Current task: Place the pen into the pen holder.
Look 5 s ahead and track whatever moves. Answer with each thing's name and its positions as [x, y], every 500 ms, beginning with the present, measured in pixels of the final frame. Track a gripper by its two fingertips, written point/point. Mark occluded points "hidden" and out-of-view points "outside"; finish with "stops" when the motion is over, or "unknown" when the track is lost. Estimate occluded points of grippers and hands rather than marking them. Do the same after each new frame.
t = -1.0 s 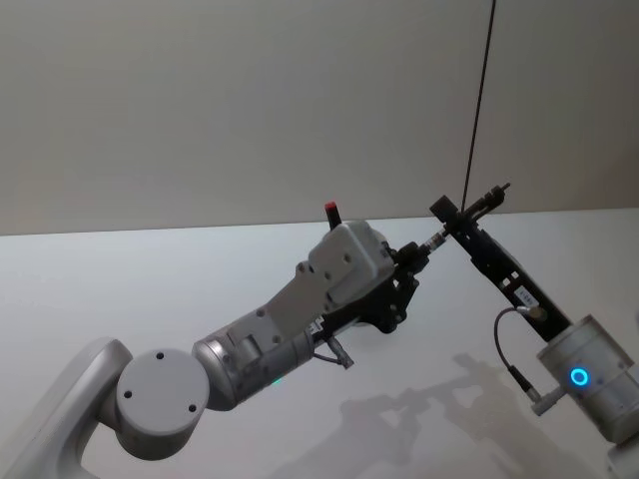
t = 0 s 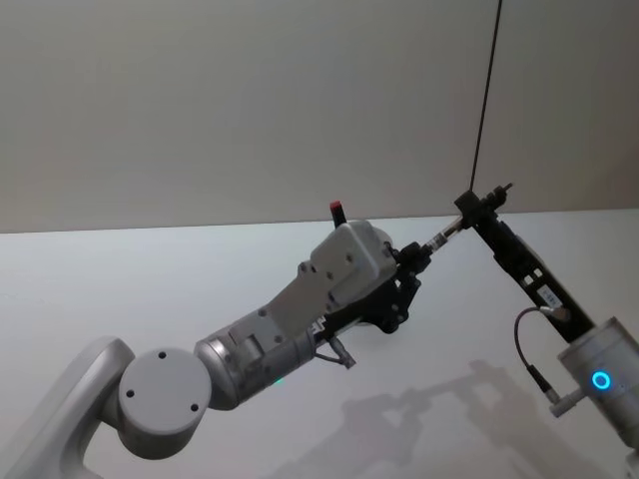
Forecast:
black pen with clear barrel: [453, 230] [454, 229] [451, 225] [451, 223] [453, 220] [467, 207] [472, 192] [471, 177] [456, 173] [433, 177] [412, 181]
robot's left gripper: [410, 251]/[417, 260] [410, 251]/[417, 260] [411, 251]/[417, 260] [407, 246]/[422, 266] [397, 230]/[436, 280] [392, 224]/[440, 286] stops
robot's right gripper: [462, 197]/[480, 208] [479, 193]/[485, 196] [481, 185]/[484, 187] [484, 180]/[487, 182] [482, 179]/[486, 181] [490, 167]/[495, 167] [499, 146]/[505, 144] [490, 133]/[496, 130] [461, 137]/[467, 133] [441, 140]/[446, 137] [425, 146]/[430, 143]

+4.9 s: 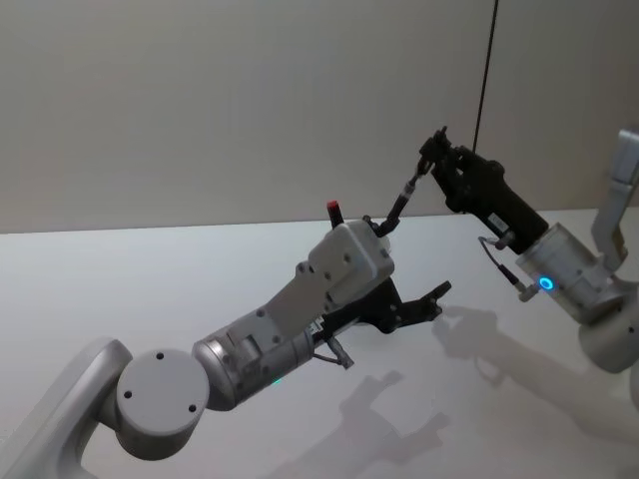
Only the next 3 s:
black pen with clear barrel: [414, 180] [403, 186] [391, 228] hidden hidden hidden hidden
robot's right gripper: [427, 145]/[433, 142] [414, 153]/[419, 150] [401, 160]/[406, 157] [380, 165]/[400, 154] [372, 170]/[408, 149] stops

